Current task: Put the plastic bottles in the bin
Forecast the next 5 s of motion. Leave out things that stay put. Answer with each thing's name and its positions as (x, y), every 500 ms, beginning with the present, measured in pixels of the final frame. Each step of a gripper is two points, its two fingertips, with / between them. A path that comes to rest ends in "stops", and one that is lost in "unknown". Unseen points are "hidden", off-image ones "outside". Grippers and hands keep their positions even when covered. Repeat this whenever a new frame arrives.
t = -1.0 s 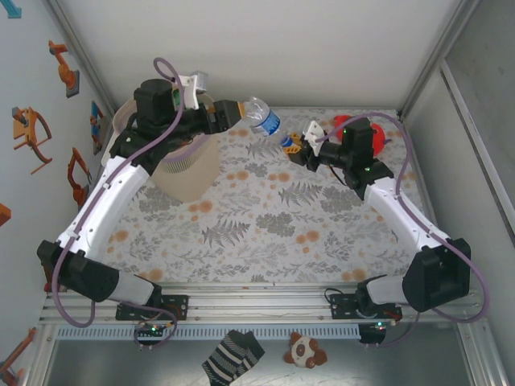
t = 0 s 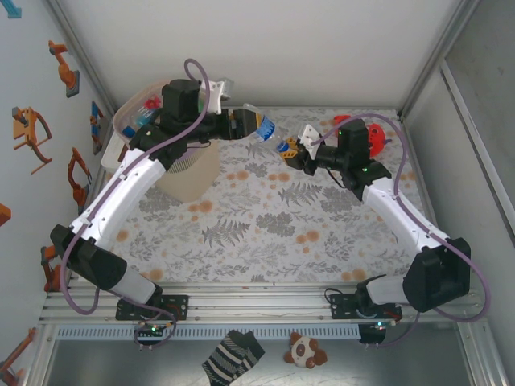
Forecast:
clear bottle with blue label: (263, 126) (239, 118) (183, 102) (164, 120) (167, 133) (171, 136) (173, 136) stops
robot's left gripper: (246, 119)/(259, 121) (225, 111)/(239, 113) (164, 94)/(184, 96) (150, 108)/(171, 110) (153, 127)/(173, 130) (163, 136)/(181, 137) (166, 134)/(184, 135) (153, 121)/(178, 122) (172, 117)/(178, 118) (168, 117)/(180, 117) (139, 136)/(166, 135)
robot's right gripper: (280, 153)/(283, 146) (280, 158)/(289, 138) (284, 159)/(294, 139) (285, 161)/(295, 141) (285, 161)/(296, 141) (286, 162)/(296, 142) (287, 161)/(297, 141) (287, 161)/(297, 141) (288, 161)/(298, 141) (295, 156)/(308, 137) (313, 157)/(332, 143)

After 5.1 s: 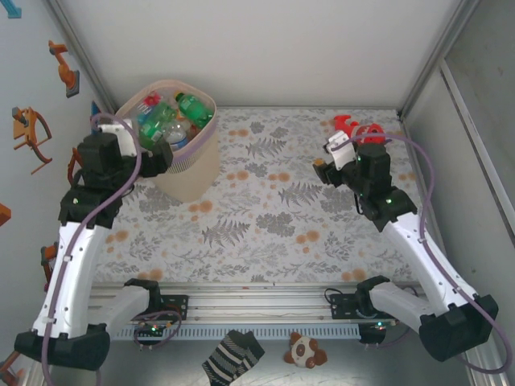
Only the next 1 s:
robot's left gripper: (135, 148)/(165, 146) (128, 200)/(158, 191) (139, 188)/(167, 186)
robot's right gripper: (318, 160)/(338, 147) (357, 187)/(387, 187) (357, 182)/(382, 186)

